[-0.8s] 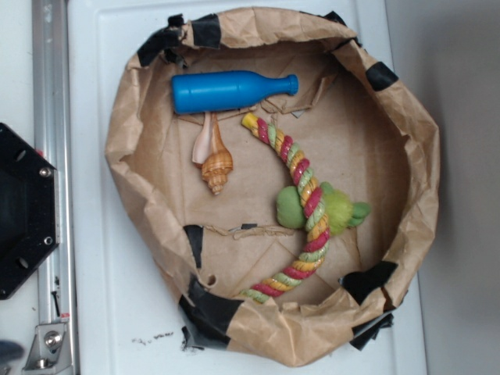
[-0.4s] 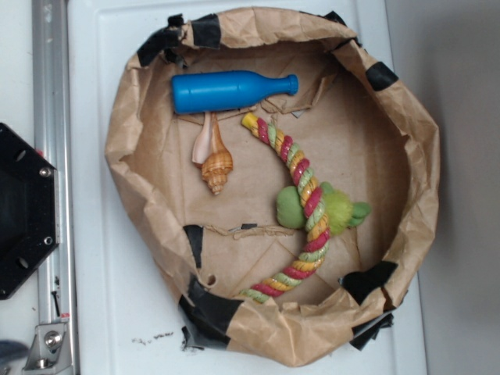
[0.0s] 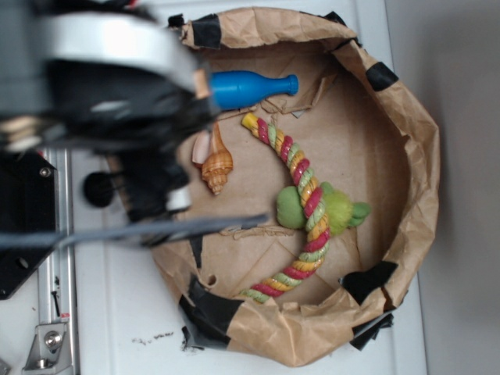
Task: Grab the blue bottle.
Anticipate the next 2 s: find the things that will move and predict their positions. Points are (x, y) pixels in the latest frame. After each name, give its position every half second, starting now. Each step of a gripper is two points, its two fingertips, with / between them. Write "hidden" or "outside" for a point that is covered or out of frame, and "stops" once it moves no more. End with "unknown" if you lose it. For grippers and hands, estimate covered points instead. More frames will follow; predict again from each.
blue bottle: (230, 91) (230, 91) (230, 91) (237, 84) (241, 91)
orange conch shell: (213, 155) (213, 155) (213, 155) (236, 159) (256, 156)
brown paper bag: (273, 184) (273, 184) (273, 184) (275, 174) (275, 172)
robot gripper: (187, 82)/(184, 156) (209, 84)/(205, 156) (230, 86)/(227, 156) (243, 56)/(244, 119) (248, 69)/(255, 109)

